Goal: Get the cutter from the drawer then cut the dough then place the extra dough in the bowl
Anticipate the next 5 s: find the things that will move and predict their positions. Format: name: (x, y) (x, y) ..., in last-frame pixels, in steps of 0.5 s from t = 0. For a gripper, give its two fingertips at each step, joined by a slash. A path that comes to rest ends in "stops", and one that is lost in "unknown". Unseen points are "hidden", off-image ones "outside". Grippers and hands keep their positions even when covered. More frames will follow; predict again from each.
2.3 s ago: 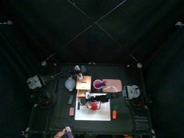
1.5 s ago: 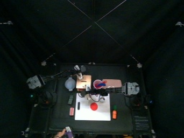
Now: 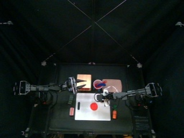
small metal dough cutter: (102, 100) (102, 100) (102, 100) (102, 100) hidden (95, 105) stops
robot's left gripper: (83, 83)/(84, 89) (83, 90)/(83, 97) (83, 93)/(83, 99) stops
robot's right gripper: (101, 102)/(100, 97) (101, 101)/(101, 96) (101, 101)/(101, 98) (100, 102)/(99, 100) (95, 106)/(95, 104) (94, 107)/(94, 105) (93, 108)/(93, 106) (93, 107)/(93, 106) (93, 107)/(93, 105) (93, 107)/(93, 105) (92, 110)/(92, 104)

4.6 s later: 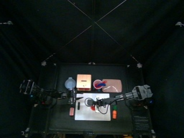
robot's left gripper: (82, 92)/(82, 98) (83, 92)/(83, 98) (85, 96)/(85, 102) (88, 101)/(88, 107) (89, 102)/(89, 108) (91, 103)/(91, 109) (92, 103)/(91, 109) (92, 103)/(91, 108) (92, 102)/(92, 107) (92, 103)/(91, 107) (91, 104)/(91, 108)
robot's right gripper: (93, 107)/(93, 106) (92, 110)/(92, 104) (95, 108)/(94, 102) (98, 109)/(96, 103) (96, 111)/(95, 105) (96, 110)/(95, 104) (95, 111)/(94, 105) (95, 111)/(94, 104) (95, 109)/(94, 104) stops

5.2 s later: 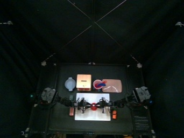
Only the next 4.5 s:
robot's left gripper: (91, 104)/(91, 108) (91, 105)/(91, 108) (91, 105)/(91, 108) (93, 103)/(92, 108) (94, 102)/(93, 108) (90, 100)/(90, 107) (89, 100)/(89, 106) (90, 104)/(89, 108) stops
robot's right gripper: (95, 107)/(95, 105) (95, 108)/(95, 105) (95, 108)/(95, 105) (94, 108)/(94, 105) (93, 110)/(93, 104) (93, 110)/(93, 104) stops

